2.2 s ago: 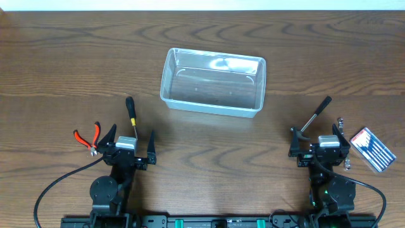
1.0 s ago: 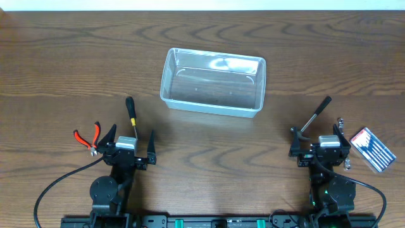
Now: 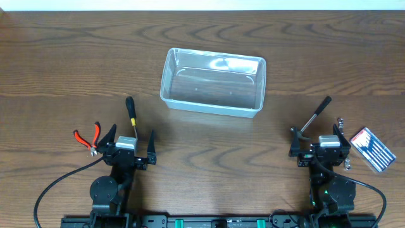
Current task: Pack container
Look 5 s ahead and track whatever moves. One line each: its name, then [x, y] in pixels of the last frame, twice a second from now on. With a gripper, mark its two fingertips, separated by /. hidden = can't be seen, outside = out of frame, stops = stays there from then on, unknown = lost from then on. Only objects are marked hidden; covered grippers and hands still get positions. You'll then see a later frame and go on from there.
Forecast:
robot's left gripper: [117, 126]/[151, 131] [117, 126]/[151, 130] [110, 111]/[145, 110] [115, 105]/[149, 101] [114, 110]/[149, 109] [110, 108]/[146, 108] [107, 105]/[143, 104] stops
robot's right gripper: [295, 127]/[332, 125] [296, 126]/[332, 126] [289, 127]/[320, 127] [290, 130]/[325, 130] [303, 130]/[341, 124] [303, 125]/[336, 114] [295, 132]/[325, 122] [292, 140]/[319, 130] [290, 147]/[315, 136] [291, 143]/[312, 133] [293, 141]/[309, 134]

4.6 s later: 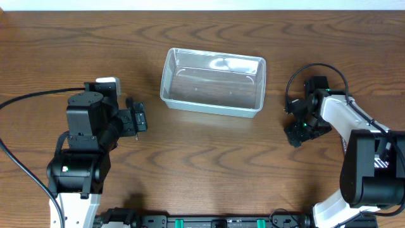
robot's right gripper: [291, 143]/[311, 134] [294, 141]/[308, 135] [296, 140]/[306, 136] [298, 139]/[304, 137] [299, 139]/[304, 137] [300, 139]/[304, 137] [301, 138]/[304, 137] [302, 138]/[303, 138] [302, 138]/[303, 138] [302, 132]/[303, 131] [291, 76]/[291, 76]

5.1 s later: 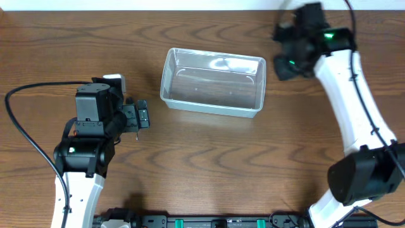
robot's right gripper: [275, 66]/[275, 66] [198, 68]/[198, 68] [200, 79]/[200, 79] [200, 94]/[202, 94] [203, 94]/[208, 92] [260, 66]/[294, 68] [322, 107]/[356, 126] [326, 137]/[356, 160] [342, 151]/[372, 173] [335, 152]/[363, 171] [336, 147]/[361, 162]

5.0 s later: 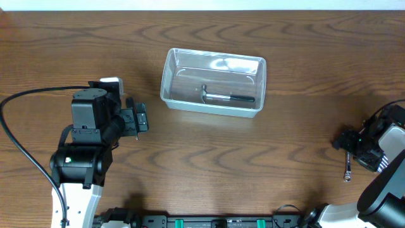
silver wrench: [348, 155] [348, 155] [348, 155] [346, 154] [346, 154] [344, 153] [315, 91] [269, 93] [223, 96] [222, 101] [221, 103]
robot's right gripper: [336, 147]/[361, 162] [340, 152]/[355, 160] [341, 155]/[351, 161] [342, 156]/[347, 159] [343, 156]/[345, 158] [340, 156]/[341, 156] [306, 84]/[307, 84] [224, 77]/[225, 76] [220, 96]/[221, 95] [220, 105]/[223, 97] [265, 51]/[298, 39]

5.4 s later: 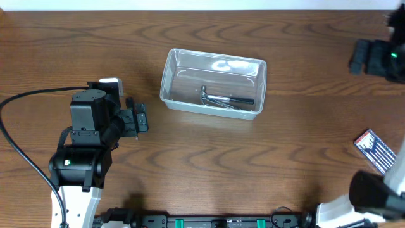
robot's left gripper: [106, 107]/[142, 106] [106, 107]/[142, 107] [105, 107]/[141, 107] [105, 106]/[141, 107] [104, 101]/[141, 102] [100, 100]/[137, 100] [99, 97]/[137, 97] stops
robot's right gripper: [353, 65]/[395, 75] [361, 102]/[404, 103] [346, 122]/[378, 112] [365, 141]/[394, 133] [372, 148]/[399, 137] [372, 150]/[399, 138] [361, 158]/[386, 145] [361, 158]/[383, 147] [362, 157]/[383, 147] stops

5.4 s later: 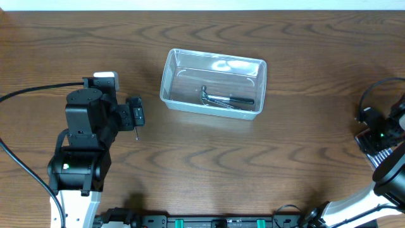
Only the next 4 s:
blue precision screwdriver set case: [377, 149] [360, 122] [344, 94] [310, 83] [270, 85] [231, 87] [222, 90] stops
robot's left gripper: [99, 97]/[137, 97] [99, 97]/[137, 97] [99, 98]/[137, 98] [100, 103]/[137, 103] [100, 105]/[137, 105] [100, 105]/[137, 105] [101, 105]/[137, 105] [101, 110]/[138, 110] [99, 82]/[136, 78]
robot's right gripper: [365, 150]/[383, 141] [352, 134]/[371, 125] [333, 93]/[353, 86] [295, 61]/[315, 50] [213, 77]/[223, 56] [215, 92]/[221, 74] [214, 99]/[221, 80] [217, 61]/[239, 34] [306, 52]/[343, 55]

